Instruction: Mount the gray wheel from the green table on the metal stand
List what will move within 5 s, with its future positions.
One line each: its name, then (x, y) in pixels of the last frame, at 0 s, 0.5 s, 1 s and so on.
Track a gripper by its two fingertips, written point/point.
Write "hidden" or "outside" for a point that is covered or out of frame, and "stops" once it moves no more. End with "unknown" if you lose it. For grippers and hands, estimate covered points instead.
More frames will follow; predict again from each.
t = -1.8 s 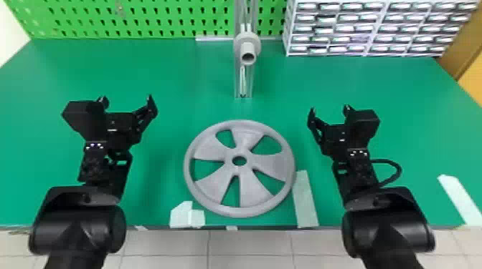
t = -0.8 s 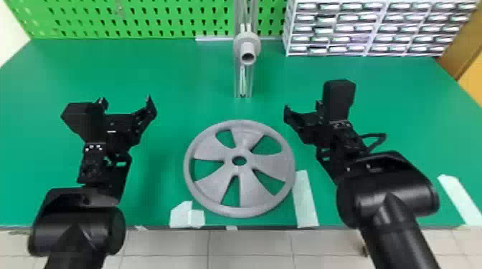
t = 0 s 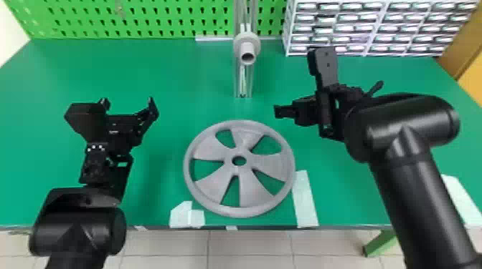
robot's left gripper: (107, 96)/(150, 95) (109, 93)/(151, 94) (111, 92)/(153, 93) (112, 92)/(154, 94) (113, 91)/(155, 93) (113, 91)/(156, 92) (114, 90)/(156, 91) (115, 89)/(157, 91) stops
robot's right gripper: (275, 107)/(299, 100) (276, 118)/(298, 112) (274, 118)/(296, 114) (265, 122)/(286, 119) (267, 129)/(287, 123) (273, 134)/(292, 128) (273, 138)/(291, 131) (271, 140)/(289, 131) (268, 145)/(288, 134) (272, 144)/(284, 137) (277, 142)/(279, 140)

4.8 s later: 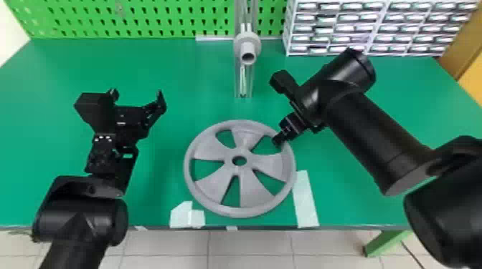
gray five-spoke wheel: (240, 167) (243, 165) (242, 154) (237, 150) (237, 158) (238, 157) (233, 139) (233, 123) (235, 110) (237, 100) (237, 89)
robot's left gripper: (117, 86)/(159, 88) (117, 88)/(159, 90) (117, 86)/(159, 89) (114, 86)/(156, 87) (110, 87)/(153, 88) (103, 89)/(147, 88) (107, 92)/(151, 91) (109, 96)/(152, 93) stops
robot's right gripper: (275, 143)/(281, 139) (275, 140)/(278, 138) (275, 129)/(278, 128) (273, 126)/(276, 124) (277, 133)/(281, 131) (281, 131)/(284, 129) (280, 115)/(283, 114) (285, 102)/(289, 101) (290, 93)/(294, 92) (299, 87)/(303, 87) (300, 84)/(305, 84)

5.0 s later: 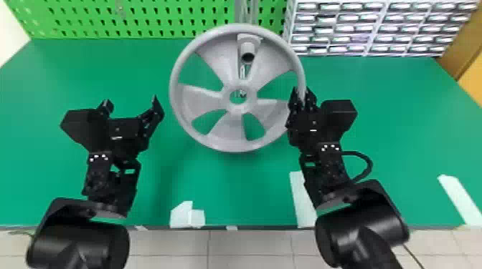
gray five-spoke wheel: (237, 89) (244, 79) (243, 74) (239, 74) (237, 73) (235, 71) (232, 71) (232, 69) (232, 69) (233, 68) (237, 66)
robot's left gripper: (110, 98)/(154, 94) (126, 106)/(167, 102) (147, 119)/(185, 114) (164, 120)/(199, 115) (173, 117)/(205, 110) (175, 113)/(204, 106) (172, 105)/(201, 96) (176, 103)/(200, 95) (185, 105)/(207, 97) (186, 99)/(200, 94) (180, 91)/(193, 86)
robot's right gripper: (300, 84)/(305, 84) (308, 81)/(313, 82) (305, 78)/(310, 79) (302, 77)/(307, 78) (301, 75)/(306, 75) (298, 73)/(303, 73) (297, 73)/(302, 74) (297, 72)/(301, 73) (298, 71)/(302, 72) stops

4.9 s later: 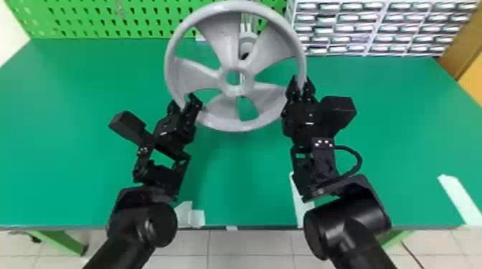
gray five-spoke wheel: (236, 67) (240, 62) (246, 56) (249, 57) (248, 53) stops
robot's left gripper: (181, 92)/(194, 87) (181, 84)/(194, 79) (190, 74)/(204, 70) (193, 74)/(207, 71) (187, 69)/(200, 66) (182, 68)/(196, 64) (185, 70)/(199, 67) (183, 69)/(197, 66) stops
robot's right gripper: (300, 72)/(305, 72) (306, 71)/(311, 72) (309, 66)/(314, 66) (313, 66)/(317, 67) (313, 64)/(318, 64) (313, 61)/(318, 62) (316, 61)/(321, 62) (318, 60)/(323, 60) (318, 57)/(323, 58) (316, 57)/(321, 57) (314, 58)/(319, 58)

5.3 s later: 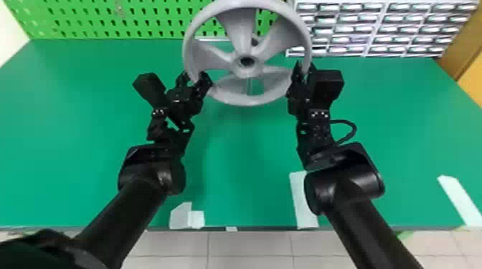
robot's left gripper: (183, 66)/(197, 63) (184, 67)/(198, 64) (184, 66)/(199, 64) (181, 64)/(195, 62) (180, 66)/(194, 64) (180, 67)/(195, 65) (186, 65)/(200, 63) (190, 57)/(205, 56) (190, 56)/(204, 55) stops
robot's right gripper: (314, 58)/(319, 58) (316, 58)/(321, 59) (316, 59)/(321, 60) (314, 56)/(319, 56) (313, 56)/(319, 56) (312, 59)/(317, 59) (311, 60)/(317, 60) (309, 56)/(315, 56) (308, 54)/(313, 54) (306, 56)/(312, 56) (303, 57)/(309, 56)

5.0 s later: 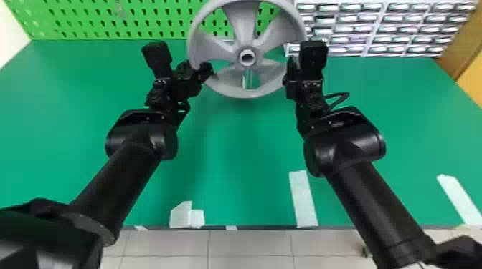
robot's left gripper: (186, 56)/(201, 55) (187, 56)/(203, 55) (180, 58)/(203, 55) (170, 64)/(200, 58) (172, 64)/(205, 57) (174, 60)/(208, 54) (177, 62)/(212, 56) (176, 61)/(211, 56) (170, 63)/(206, 58) stops
robot's right gripper: (303, 57)/(309, 56) (302, 57)/(309, 57) (301, 57)/(309, 57) (296, 59)/(313, 58) (293, 59)/(316, 58) (287, 61)/(322, 59) (287, 62)/(323, 60) stops

